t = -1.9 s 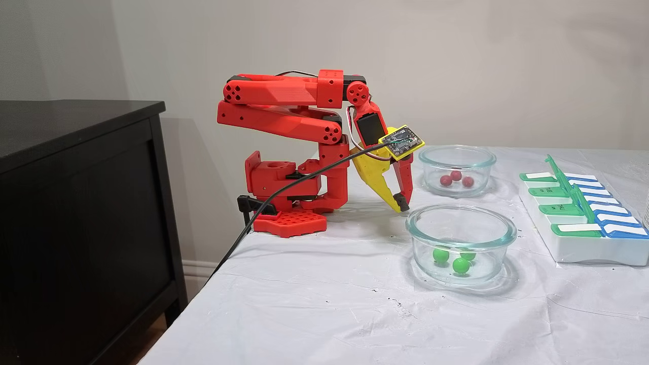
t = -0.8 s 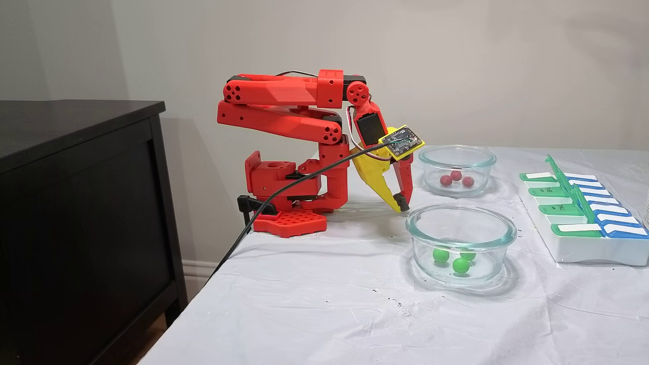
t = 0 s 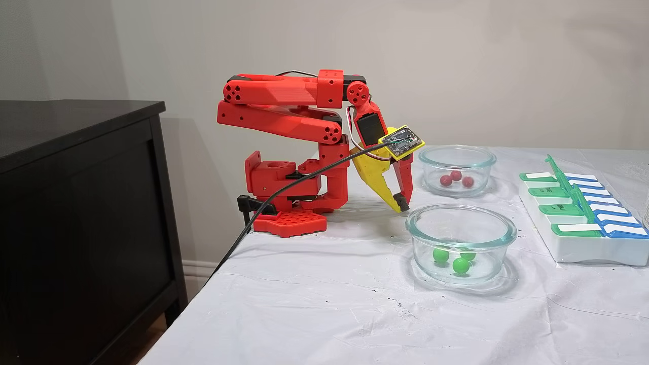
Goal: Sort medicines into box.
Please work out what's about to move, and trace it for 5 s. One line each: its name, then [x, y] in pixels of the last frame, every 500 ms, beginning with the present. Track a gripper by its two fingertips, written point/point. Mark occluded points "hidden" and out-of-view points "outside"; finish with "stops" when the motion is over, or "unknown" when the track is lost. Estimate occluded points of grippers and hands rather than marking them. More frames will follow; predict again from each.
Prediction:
yellow and red gripper: [400, 212]/[407, 209] [398, 210]/[405, 206] [406, 188]/[413, 184] [426, 129]/[432, 123] [434, 106]/[440, 101] [443, 133]/[448, 130] [455, 133]/[462, 130] [454, 142]/[461, 137] [453, 157]/[460, 152] [459, 160]/[466, 155] [460, 163]/[466, 158]

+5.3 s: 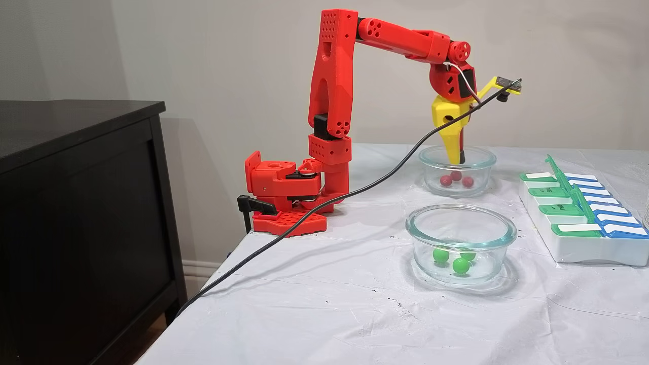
red ball: [455, 175] [455, 175] [455, 175] [455, 175] [455, 175] [455, 175] [455, 175] [452, 174] [472, 160] [503, 164] [529, 167]
yellow and red gripper: [455, 168]/[461, 162] [454, 170]/[460, 164] [453, 172]/[459, 165] [452, 174]/[458, 166] [455, 175]/[462, 166] [454, 177]/[461, 169] [452, 180]/[458, 174] [449, 180]/[454, 174] [469, 166]/[476, 161] [499, 171]/[509, 166] [523, 174]/[536, 170]

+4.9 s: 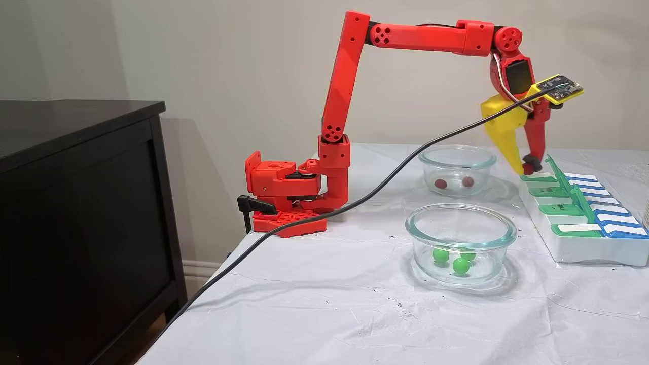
red ball: [528, 167] [532, 167] [536, 162] [542, 166] [545, 168] hidden hidden hidden hidden hidden hidden
yellow and red gripper: [522, 174]/[535, 170] [525, 174]/[539, 169] [530, 168]/[544, 163] [536, 172]/[549, 167] [532, 177]/[546, 171] [509, 179]/[524, 172] [480, 173]/[493, 168] [451, 168]/[463, 164] [439, 173]/[450, 170] [440, 182]/[450, 178] [444, 186]/[455, 181]

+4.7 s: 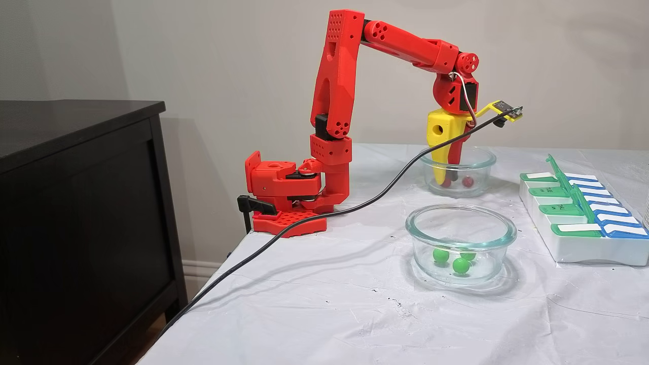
red ball: [445, 182] [446, 181] [445, 181] [449, 175] [490, 148] [515, 152] [524, 186] [540, 189] [544, 196] hidden hidden
yellow and red gripper: [440, 185]/[451, 180] [446, 188]/[457, 181] [445, 188]/[454, 183] [447, 181]/[456, 176] [485, 156]/[499, 151] [509, 161]/[526, 157] [517, 195]/[534, 192] [535, 199]/[551, 195] [532, 197]/[555, 190] [507, 178]/[524, 172] [477, 154]/[487, 150]

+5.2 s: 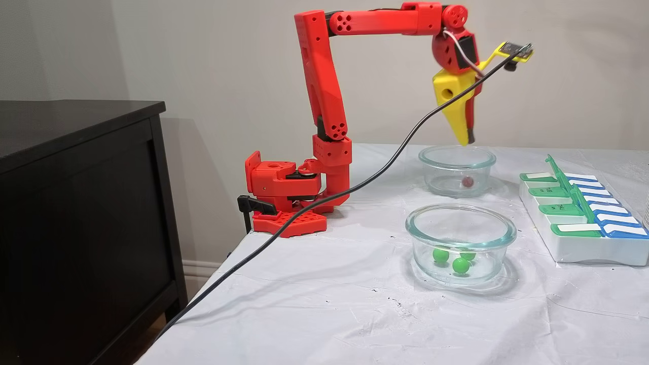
red ball: [467, 181] [467, 181] [467, 181] [467, 181] [467, 181] [467, 181] [467, 181] [468, 163] [510, 161] [532, 197] [548, 201]
yellow and red gripper: [465, 145]/[472, 141] [460, 156]/[467, 150] [457, 167]/[465, 159] [459, 177]/[466, 166] [461, 186]/[467, 176] [467, 188]/[472, 181] [467, 188]/[472, 182] [464, 169]/[474, 164] [503, 168]/[519, 164] [524, 204]/[543, 201] [540, 209]/[559, 205]

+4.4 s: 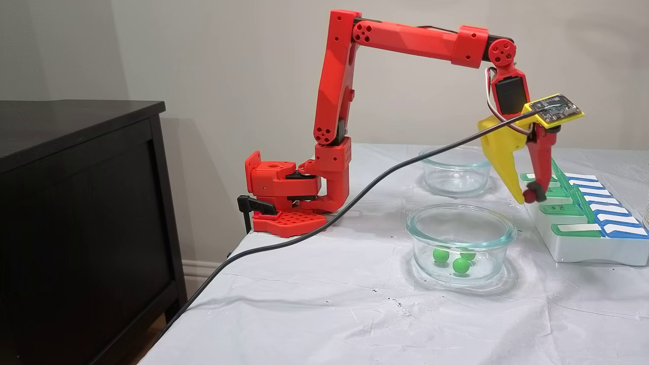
red ball: [529, 196] [545, 200] [561, 205] hidden hidden hidden hidden hidden hidden hidden hidden
yellow and red gripper: [521, 203]/[540, 200] [537, 208]/[556, 204] [553, 213]/[572, 209] [553, 212]/[570, 208] [542, 206]/[555, 203] [531, 201]/[541, 199] [489, 172]/[499, 169] [440, 168]/[448, 164] [415, 184]/[423, 180] [406, 199]/[414, 196] [397, 214]/[405, 212]

